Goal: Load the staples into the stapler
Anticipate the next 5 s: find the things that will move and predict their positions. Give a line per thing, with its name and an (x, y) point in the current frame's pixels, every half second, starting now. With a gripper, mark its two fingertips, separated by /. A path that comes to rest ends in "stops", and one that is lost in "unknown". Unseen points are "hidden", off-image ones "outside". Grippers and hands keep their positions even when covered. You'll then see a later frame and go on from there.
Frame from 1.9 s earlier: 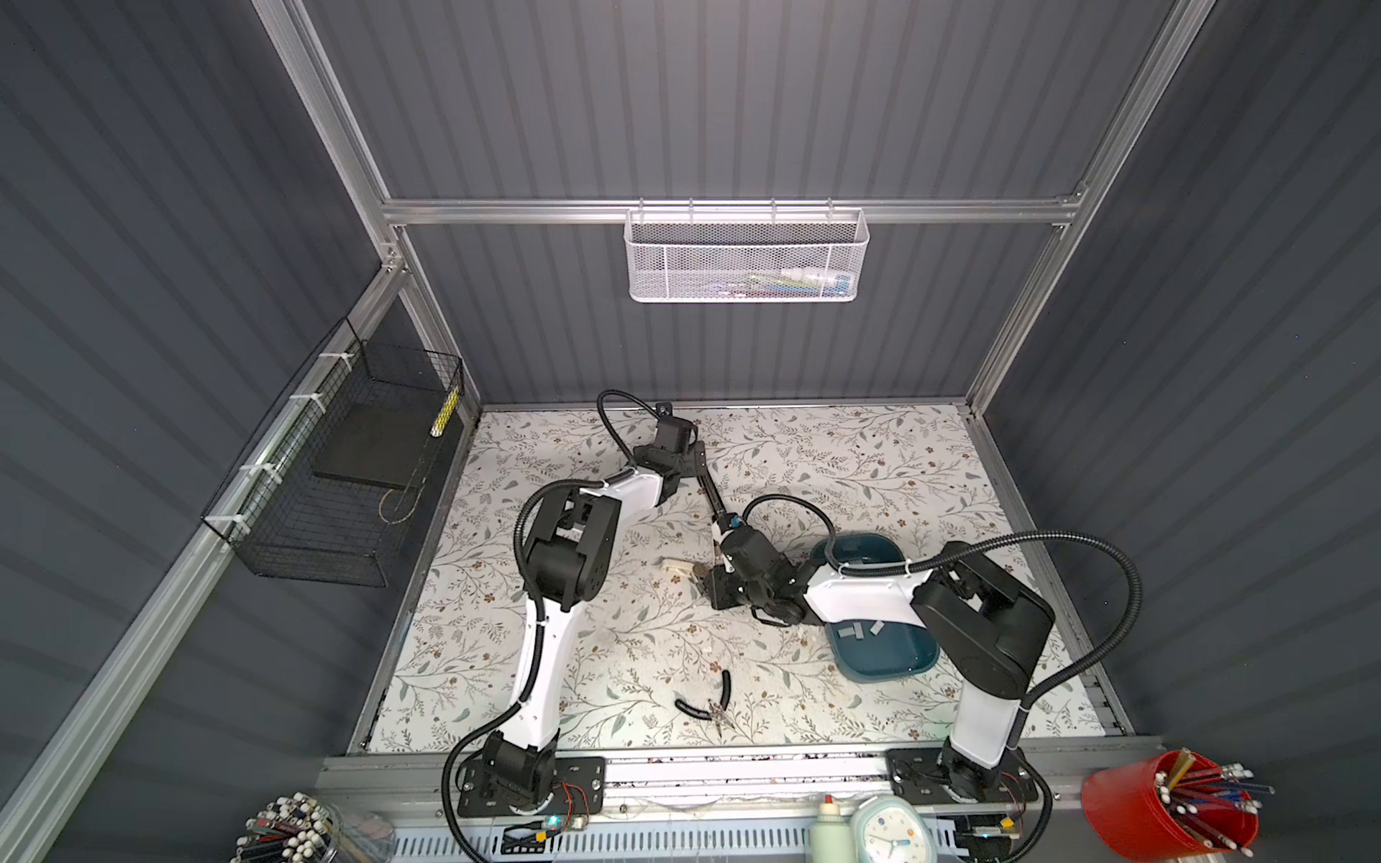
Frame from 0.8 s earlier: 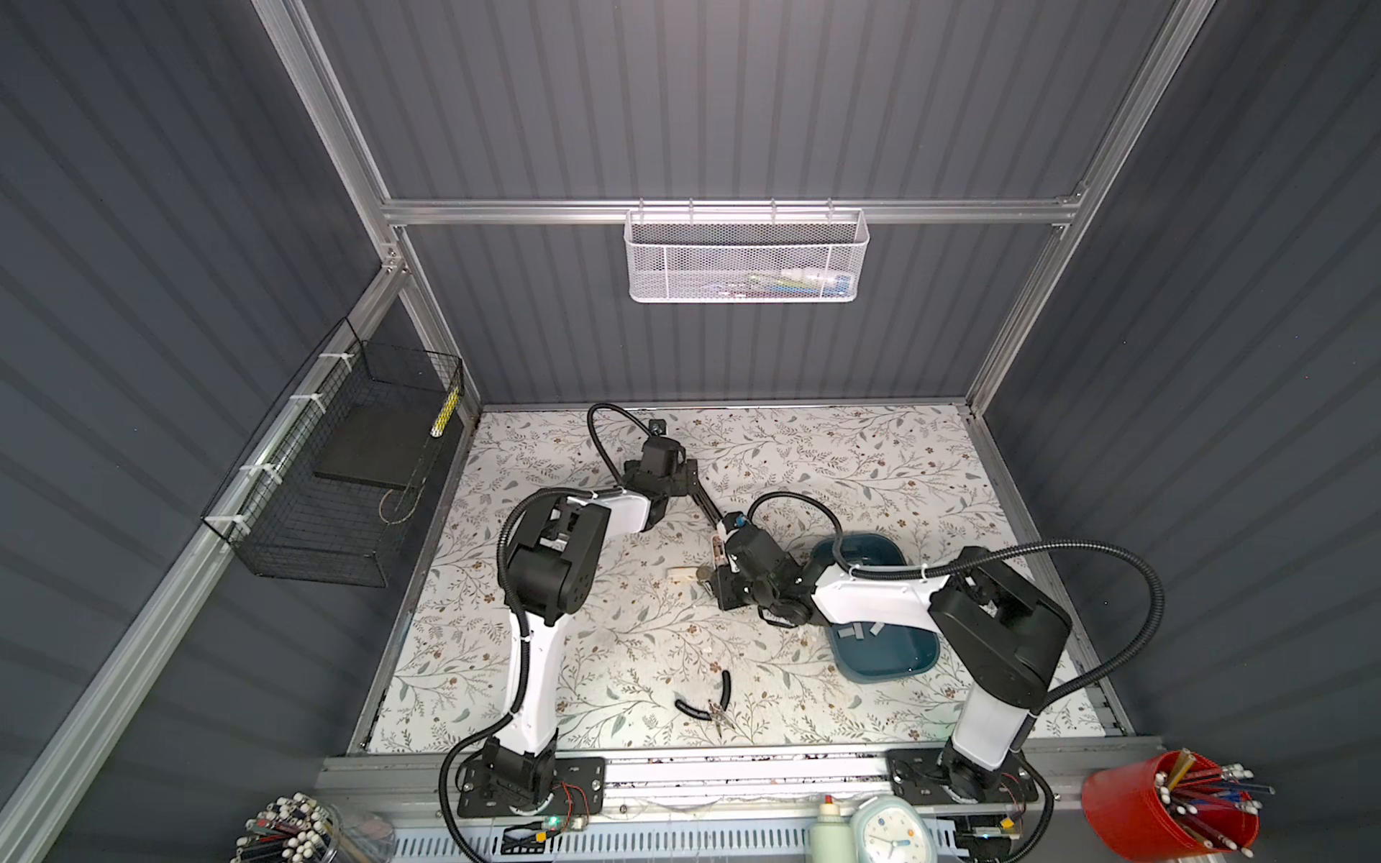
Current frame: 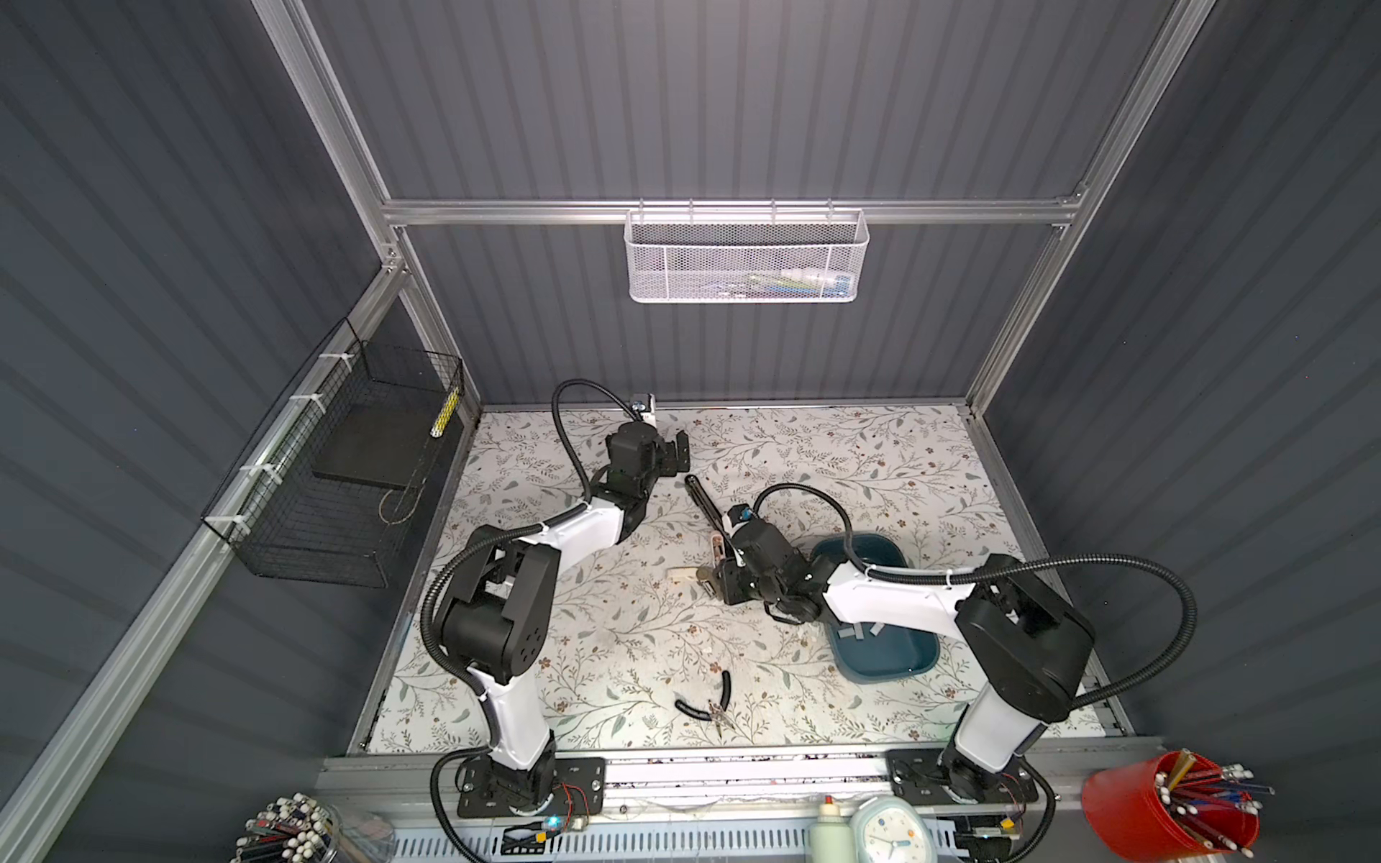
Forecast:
robot's left gripper: (633, 432)/(683, 433) (611, 460)/(663, 460) (612, 481)/(664, 481) (608, 489)/(660, 488) (607, 515)/(657, 512) (610, 528)/(658, 520) (607, 539)/(655, 531) (601, 537)/(650, 531) (615, 531)/(664, 533) (633, 518)/(680, 521) (639, 512)/(686, 515)
robot's right gripper: (714, 574)/(729, 570) (705, 585)/(717, 581) (705, 586)/(714, 583) (701, 583)/(706, 582) (693, 588)/(697, 588) (687, 587)/(690, 587) (695, 589)/(704, 589) (709, 593)/(723, 592) (801, 557)/(823, 555) (847, 597)/(869, 599) (838, 587)/(855, 590)

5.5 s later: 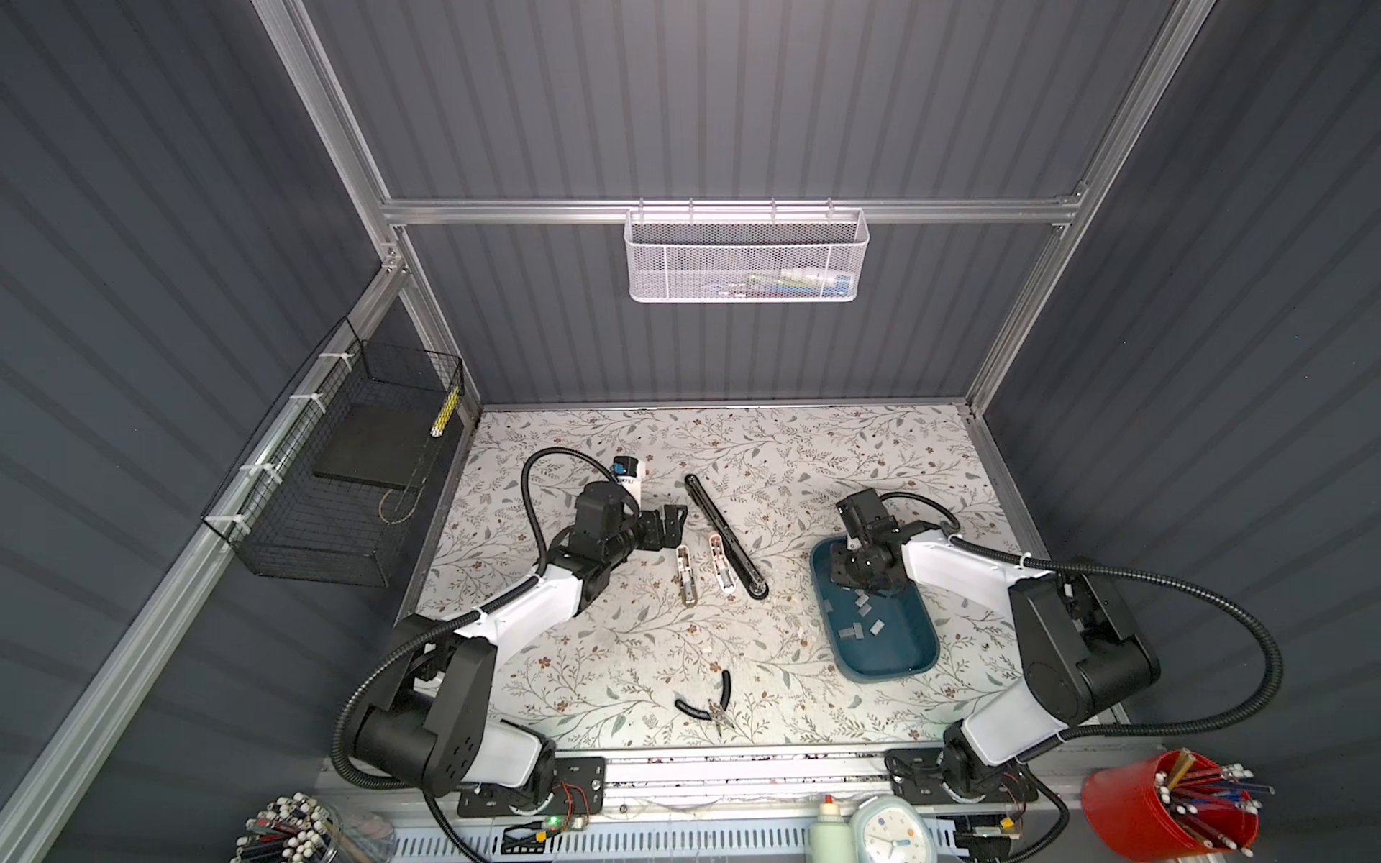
robot's left gripper: (638, 506)/(685, 509) (638, 506)/(685, 509) (637, 507)/(684, 510) (637, 507)/(684, 511) (637, 507)/(683, 511) (634, 508)/(681, 512) (601, 521)/(652, 517) (572, 555)/(624, 544) (557, 564)/(609, 550) (571, 564)/(622, 553) (573, 563)/(624, 553)
robot's right gripper: (836, 574)/(851, 576) (837, 569)/(855, 571) (834, 576)/(852, 579) (836, 578)/(854, 580) (838, 576)/(849, 578) (840, 576)/(846, 576) (847, 554)/(854, 554) (775, 558)/(782, 556) (704, 569)/(710, 566) (689, 572)/(695, 571) (683, 576)/(689, 574)

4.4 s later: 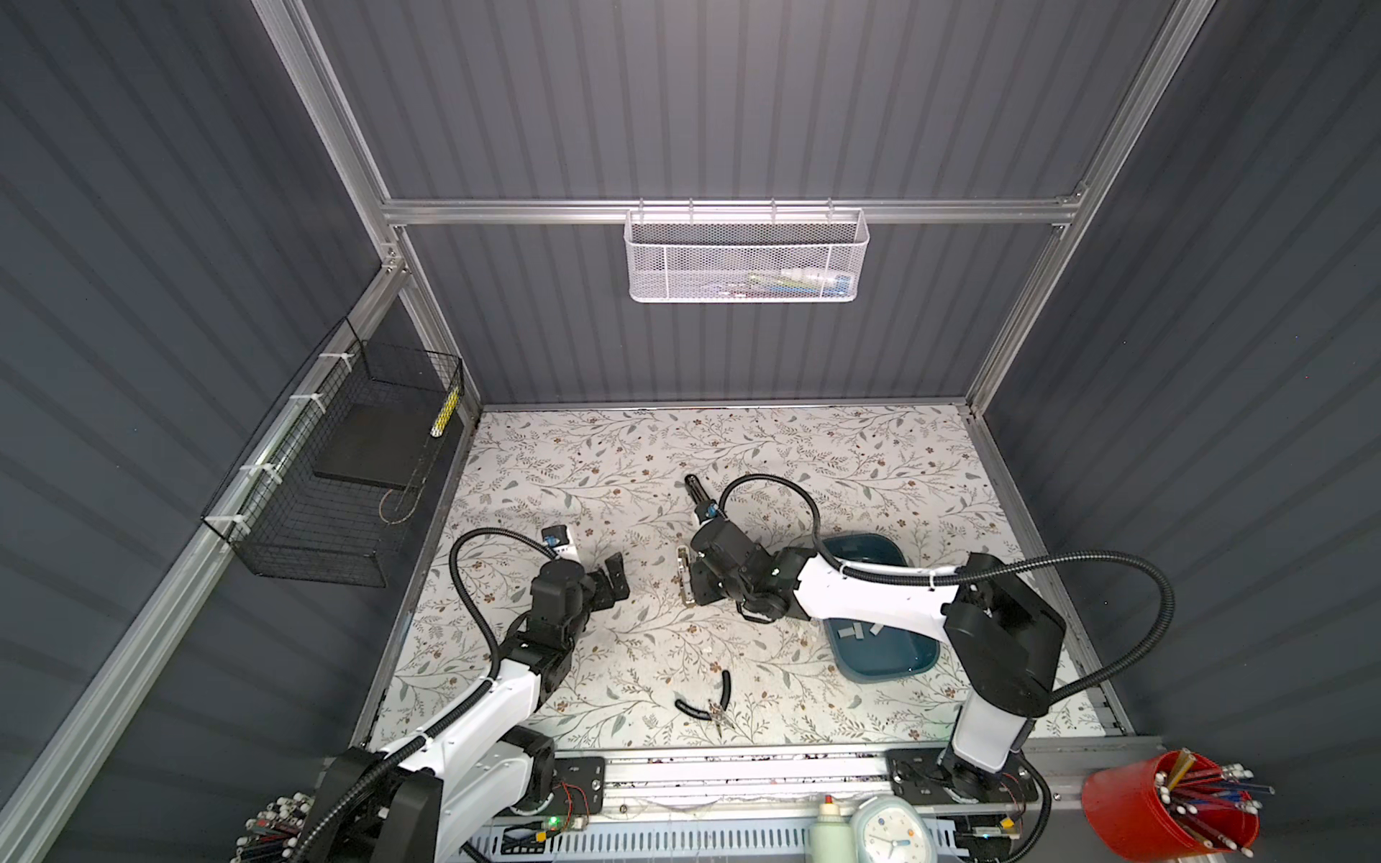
robot's right gripper: (694, 570)/(700, 568) (682, 575)/(688, 574) (682, 577)/(688, 575) (677, 574)/(683, 572) (679, 579)/(685, 577) (680, 577)/(686, 575) (682, 579)/(688, 577) (683, 583)/(689, 581) (683, 593)/(698, 589) (718, 552)/(741, 548) (861, 553)/(886, 557)

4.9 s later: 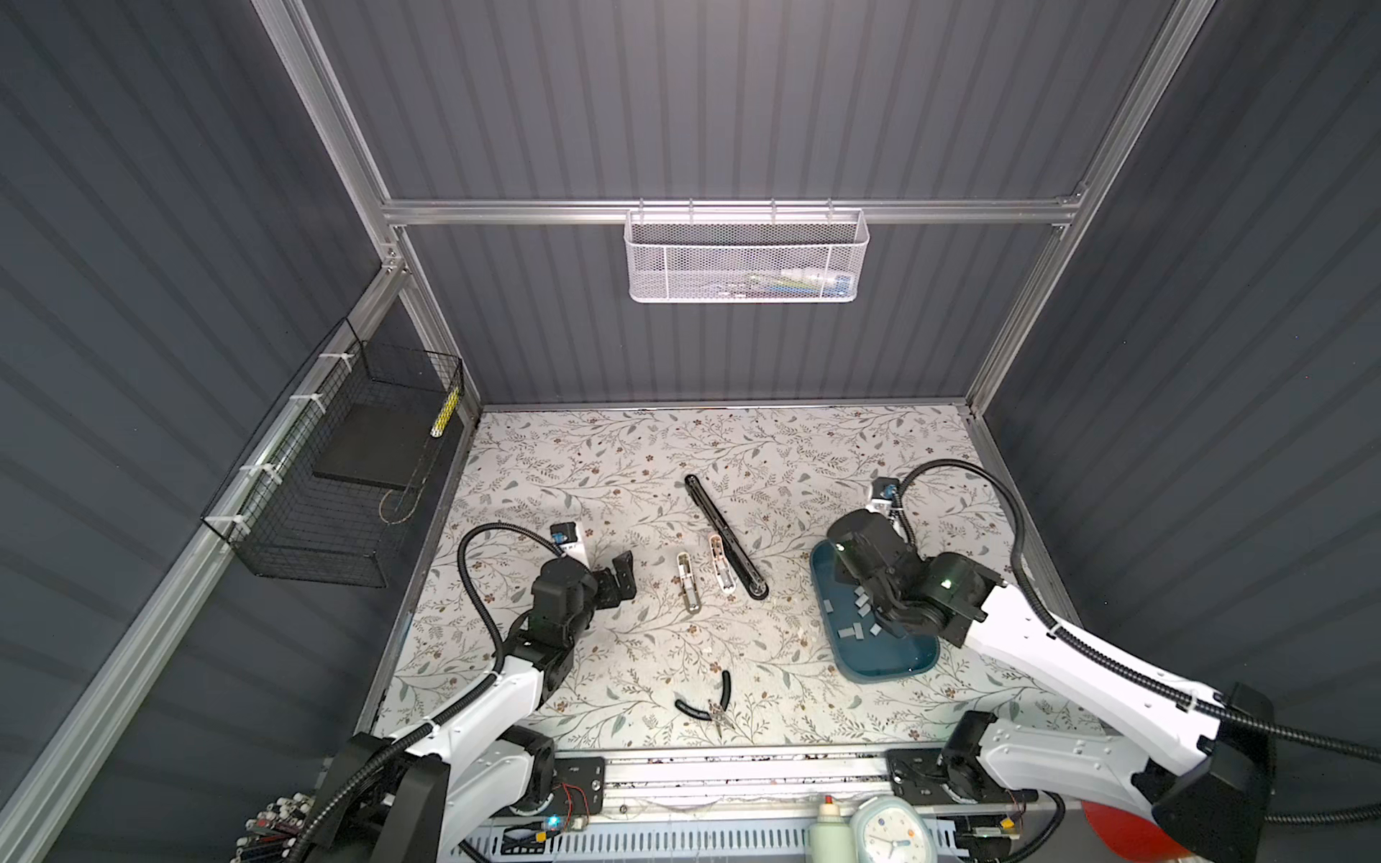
robot's right gripper: (844, 538)/(869, 541) (855, 574)/(874, 580) (851, 575)/(870, 582) (852, 578)/(868, 585) (849, 580)/(863, 586) (848, 583)/(860, 588) (848, 582)/(855, 584) (850, 567)/(857, 568) (810, 563)/(817, 562) (743, 568)/(749, 565) (723, 569)/(728, 566)

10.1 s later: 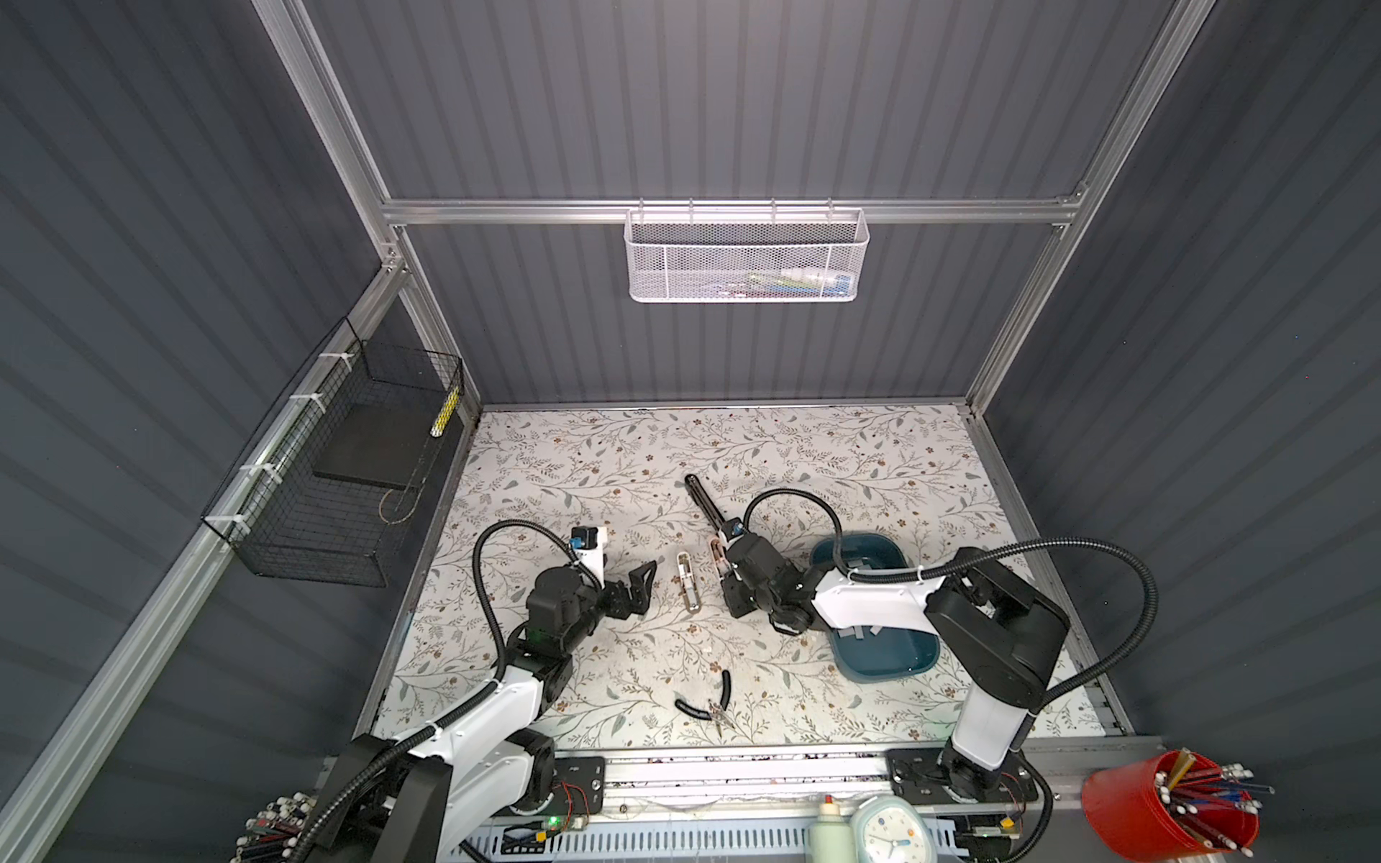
robot's right gripper: (725, 583)/(736, 577) (732, 567)/(746, 561) (788, 547)/(813, 542) (865, 557)/(895, 561) (872, 575)/(896, 582) (865, 580)/(886, 586) (865, 576)/(883, 584) (871, 599)/(887, 608) (855, 594)/(874, 603) stops

